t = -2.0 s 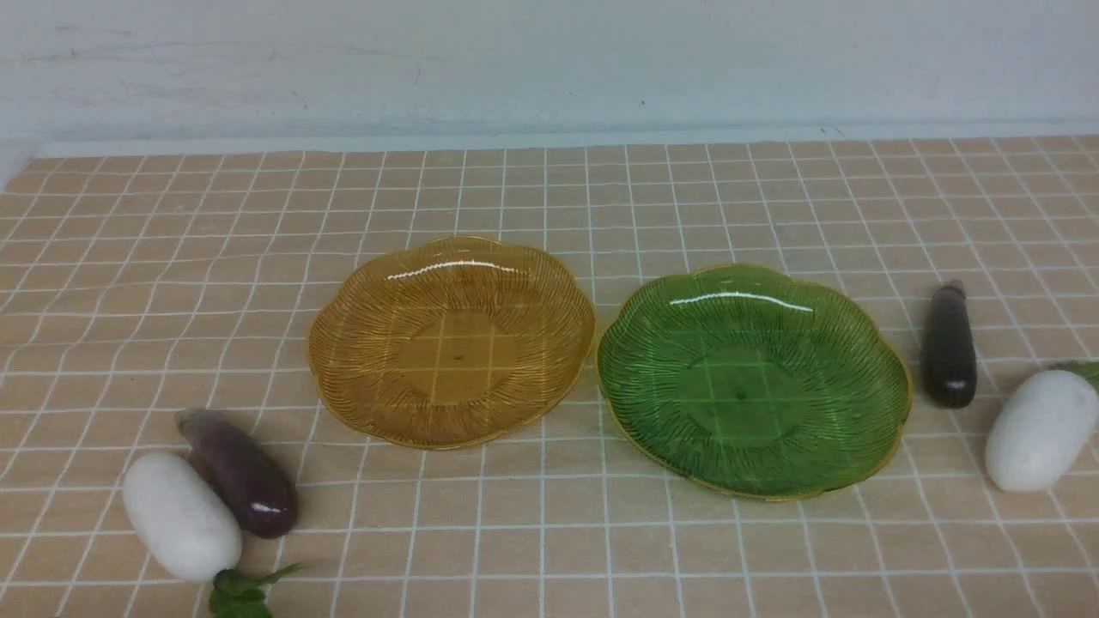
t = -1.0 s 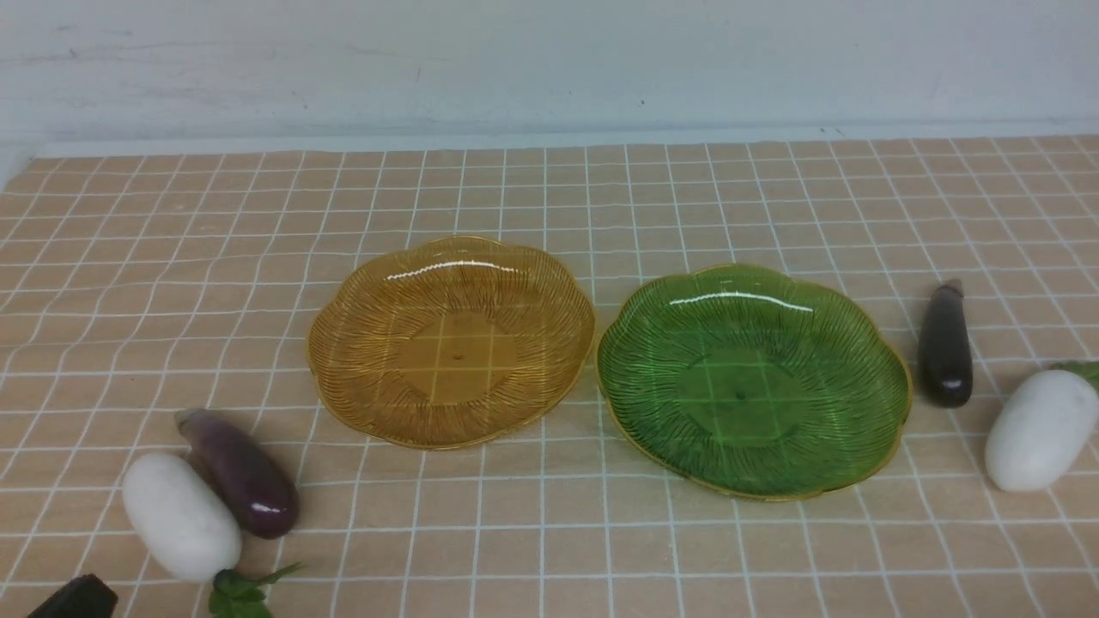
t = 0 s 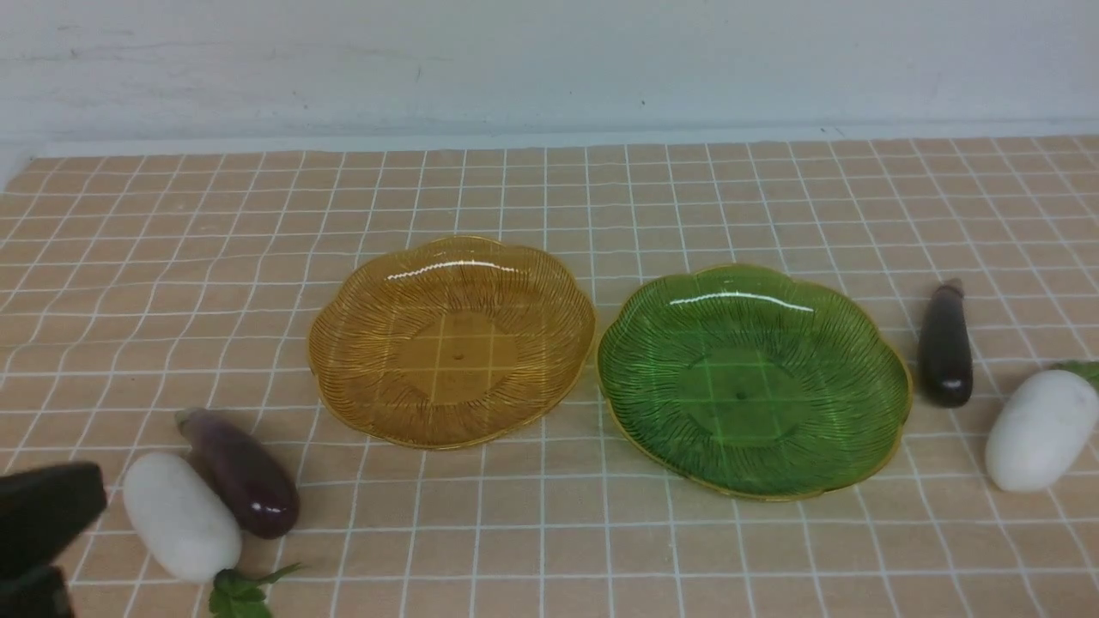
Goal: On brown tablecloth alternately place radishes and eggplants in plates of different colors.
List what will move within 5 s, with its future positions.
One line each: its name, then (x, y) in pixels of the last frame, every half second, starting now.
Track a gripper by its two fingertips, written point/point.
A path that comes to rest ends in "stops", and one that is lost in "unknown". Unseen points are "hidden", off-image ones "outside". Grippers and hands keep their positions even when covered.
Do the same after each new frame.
white radish with green leaves: (189, 525) (189, 525) (189, 525) (189, 525) (185, 528) (167, 529) (155, 486) (257, 388) (354, 359) (452, 330) (420, 338)
purple eggplant: (242, 475) (242, 475) (242, 475) (242, 475) (246, 472) (252, 464) (207, 491) (176, 504) (182, 502) stops
robot's left gripper: (86, 483)/(86, 483) (180, 516)/(180, 516) (129, 483)/(130, 483) (107, 468)/(195, 440) (112, 505)/(215, 474) (114, 527)/(208, 503) (113, 527)/(174, 514) (285, 288)/(337, 281) (387, 299)/(461, 296) (370, 322)/(393, 325) (284, 325)/(284, 325)

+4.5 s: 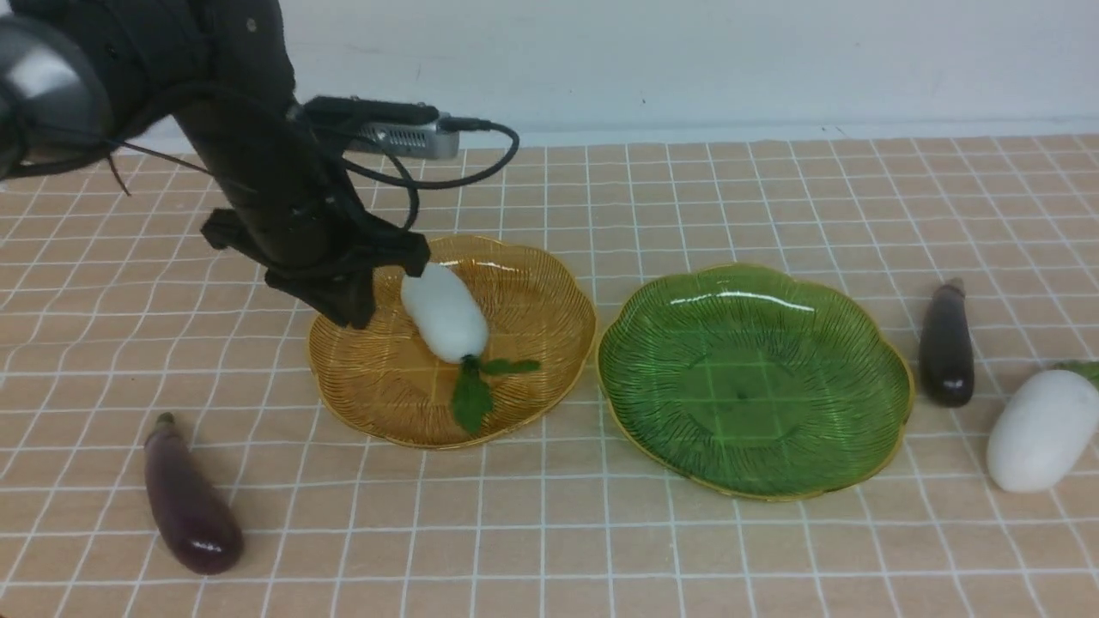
white radish with green leaves: (452, 330) (420, 338) (389, 347) (383, 348) (383, 348) (389, 347) (396, 345) (404, 343) stops
white radish with green leaves: (1044, 426) (1044, 426) (1044, 426) (1058, 362) (684, 286) (572, 288) (525, 309) (477, 330) stops
purple eggplant: (189, 500) (189, 500) (189, 500) (189, 500) (189, 500) (189, 500) (189, 500) (189, 500) (189, 500) (175, 482) (527, 346)
robot's left gripper: (370, 322)/(393, 325) (284, 325)/(284, 325) (260, 377)/(260, 377) (259, 380)/(259, 380) (260, 378)/(260, 378) (253, 391)/(253, 391) (183, 397)/(184, 397) (126, 444)/(128, 444) (145, 491)/(216, 469) (167, 502)/(208, 491) (489, 269)/(524, 260)
robot's right gripper: outside outside (997, 408)/(1089, 445) (926, 211)/(993, 244) (540, 247)/(601, 263) (461, 282)/(525, 295) (497, 286)/(559, 293) (803, 22)/(804, 22) (835, 238)/(835, 238) (836, 277)/(836, 277) (835, 277)/(835, 277)

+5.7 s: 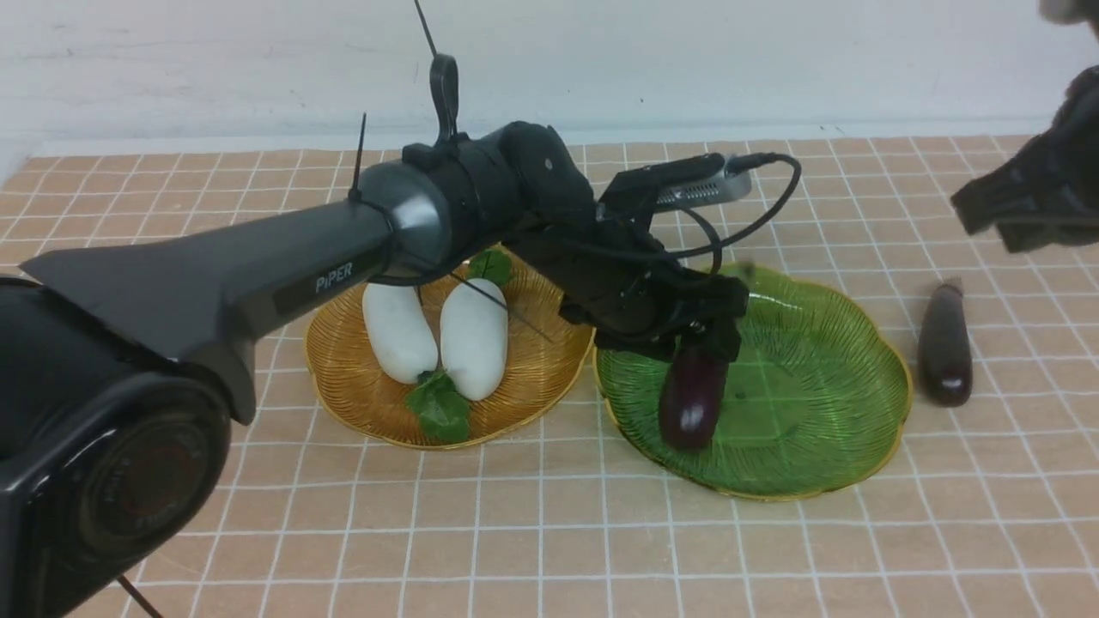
purple eggplant: (702, 371) (718, 385) (714, 383) (716, 384) (711, 383) (687, 367) (671, 357) stops
dark purple eggplant: (946, 347) (946, 347) (950, 347) (929, 343) (864, 333) (726, 391) (711, 388) stops
robot's left gripper: (694, 358)/(750, 356) (606, 294)/(618, 294) (356, 100)/(356, 100) (73, 228)/(73, 228) outside outside outside outside outside outside outside
robot's right gripper: (1015, 234)/(1015, 234) (1061, 231)/(1065, 231) (918, 314)/(991, 322) (934, 289)/(981, 295) (818, 345)/(864, 347) (841, 330)/(923, 324) outside outside outside outside outside

